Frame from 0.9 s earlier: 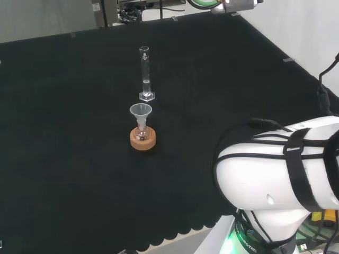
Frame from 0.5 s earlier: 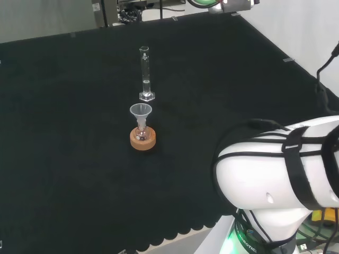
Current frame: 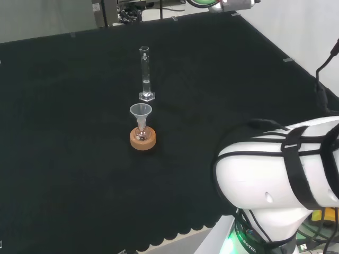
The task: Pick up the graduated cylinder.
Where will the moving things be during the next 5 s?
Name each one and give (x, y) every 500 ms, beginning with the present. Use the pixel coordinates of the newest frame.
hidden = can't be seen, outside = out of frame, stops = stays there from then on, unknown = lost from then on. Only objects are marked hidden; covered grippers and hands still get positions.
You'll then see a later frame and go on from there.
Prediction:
robot's hand: outside outside outside (179, 21) (176, 26) (168, 52) (157, 59) (153, 59) (144, 59) (142, 62) (140, 66)

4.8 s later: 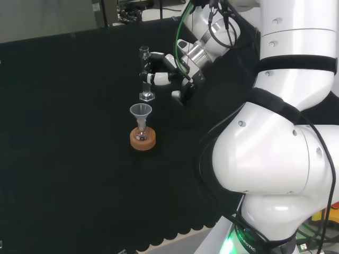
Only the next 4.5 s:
glass graduated cylinder: (146, 74) (146, 74) (146, 74) (146, 74) (146, 74) (146, 74) (147, 75) (149, 72) (151, 69) (151, 66)
robot's hand: (141, 65) (139, 67) (141, 68) (138, 68) (139, 67) (138, 69) (139, 73) (137, 73) (143, 68) (143, 66)

